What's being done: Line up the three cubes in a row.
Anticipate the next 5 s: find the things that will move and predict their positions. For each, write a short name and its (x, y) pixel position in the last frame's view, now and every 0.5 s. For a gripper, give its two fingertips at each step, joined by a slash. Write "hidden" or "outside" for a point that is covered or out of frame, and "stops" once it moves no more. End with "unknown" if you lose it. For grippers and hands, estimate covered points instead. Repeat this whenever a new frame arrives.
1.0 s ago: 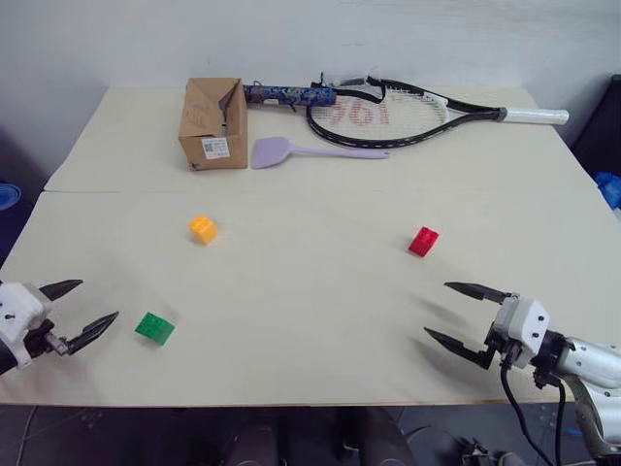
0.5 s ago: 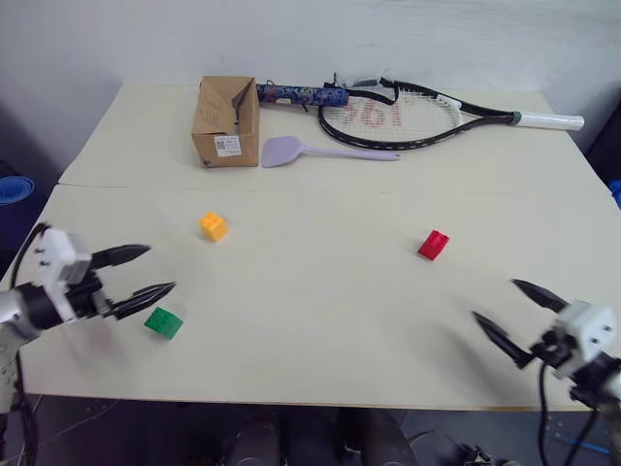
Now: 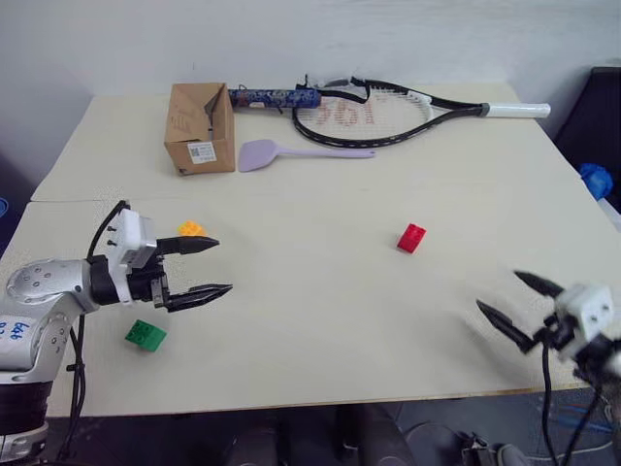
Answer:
red toy brick: (411, 238) (424, 241) (405, 263) (381, 291) (374, 297) (376, 297) (384, 300) (375, 298) (376, 298) (380, 299) (382, 299)
green toy brick: (146, 335) (154, 328) (152, 329) (150, 331) (147, 333) (151, 329) (160, 323) (150, 331) (151, 330) (156, 327) (190, 321)
yellow toy brick: (192, 234) (203, 228) (200, 229) (198, 231) (195, 231) (200, 229) (210, 226) (198, 230) (199, 230) (205, 227) (206, 228)
left gripper: (220, 242)/(233, 286) (245, 247)/(256, 291) (248, 252)/(258, 299) (249, 259)/(258, 308) (244, 265)/(254, 314) (65, 282)/(105, 296) (146, 215)/(177, 235) (161, 230)/(183, 260) (130, 274)/(138, 318) (155, 305)/(149, 352) (191, 307)/(187, 335)
right gripper: (513, 271)/(475, 299) (431, 214)/(409, 244) (403, 244)/(393, 271) (370, 279)/(374, 302) (356, 274)/(364, 314) (424, 262)/(412, 308) (428, 246)/(405, 292) (412, 242)/(389, 291) (402, 250)/(385, 301) (392, 260)/(382, 315) (409, 268)/(396, 319)

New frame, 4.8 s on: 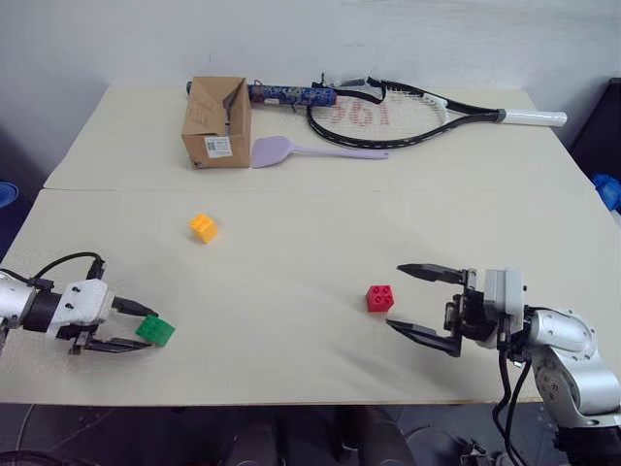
green toy brick: (155, 330) (243, 307) (302, 294) (315, 296) (318, 300) stops
yellow toy brick: (204, 228) (209, 227) (213, 226) (213, 226) (209, 227) (208, 227) (208, 227) (204, 223) (225, 265) (244, 296) (244, 297)
left gripper: (158, 316)/(152, 345) (241, 293)/(240, 320) (297, 282)/(299, 305) (310, 283)/(311, 307) (257, 273)/(266, 306) (128, 260)/(154, 291) (150, 233)/(180, 253) (194, 217)/(215, 229) (225, 257)/(231, 277) (245, 284)/(245, 310) (248, 283)/(245, 317)
right gripper: (396, 267)/(385, 319) (428, 269)/(412, 318) (448, 272)/(428, 320) (448, 275)/(428, 322) (442, 266)/(422, 314) (429, 250)/(408, 300) (414, 243)/(394, 291) (407, 244)/(386, 292) (415, 258)/(396, 306) (420, 269)/(404, 318) (420, 272)/(405, 321)

